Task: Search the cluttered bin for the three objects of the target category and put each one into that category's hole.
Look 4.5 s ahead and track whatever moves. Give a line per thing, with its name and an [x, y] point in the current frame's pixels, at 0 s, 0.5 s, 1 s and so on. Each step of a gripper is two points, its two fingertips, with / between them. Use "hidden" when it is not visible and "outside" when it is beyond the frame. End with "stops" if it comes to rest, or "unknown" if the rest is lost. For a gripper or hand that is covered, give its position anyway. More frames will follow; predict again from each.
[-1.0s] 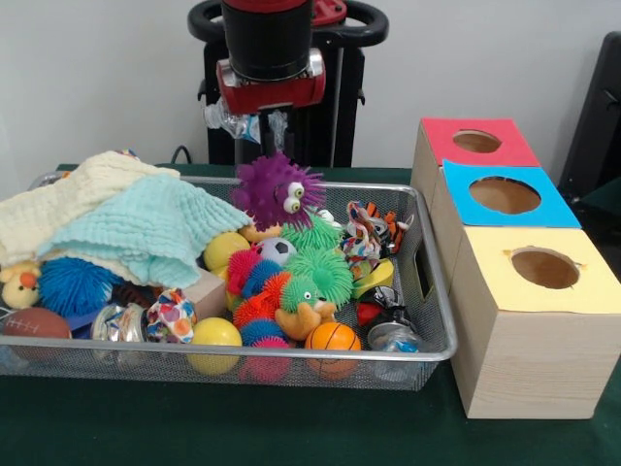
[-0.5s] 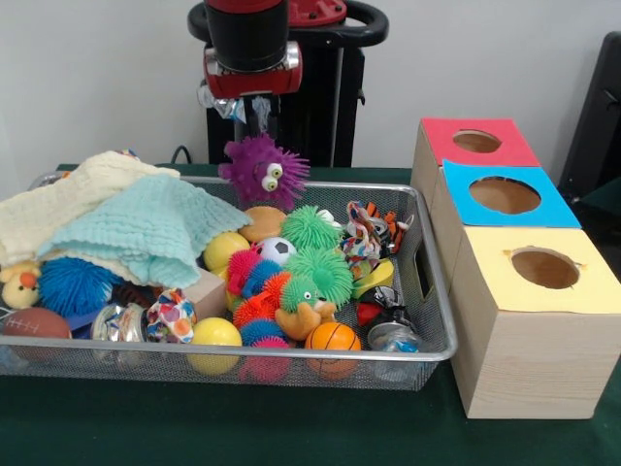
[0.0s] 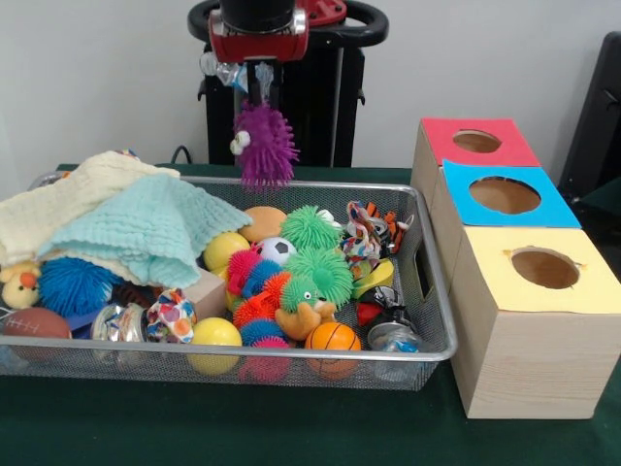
purple spiky toy with eyes: [264, 145] [269, 114] [287, 144] [317, 238] [317, 230] stops
crushed clear plastic bottle: [237, 74] [253, 40] [252, 87] [240, 150] hidden hidden hidden hidden hidden hidden
gripper: [264, 105]/[258, 106] [282, 55]/[276, 55] [303, 24]/[266, 24] [303, 24]/[266, 24] [305, 39]/[269, 40] [306, 49]/[271, 51] [304, 67]/[269, 68] [288, 141]/[253, 141] [286, 173]/[251, 173] [283, 183]/[248, 183]

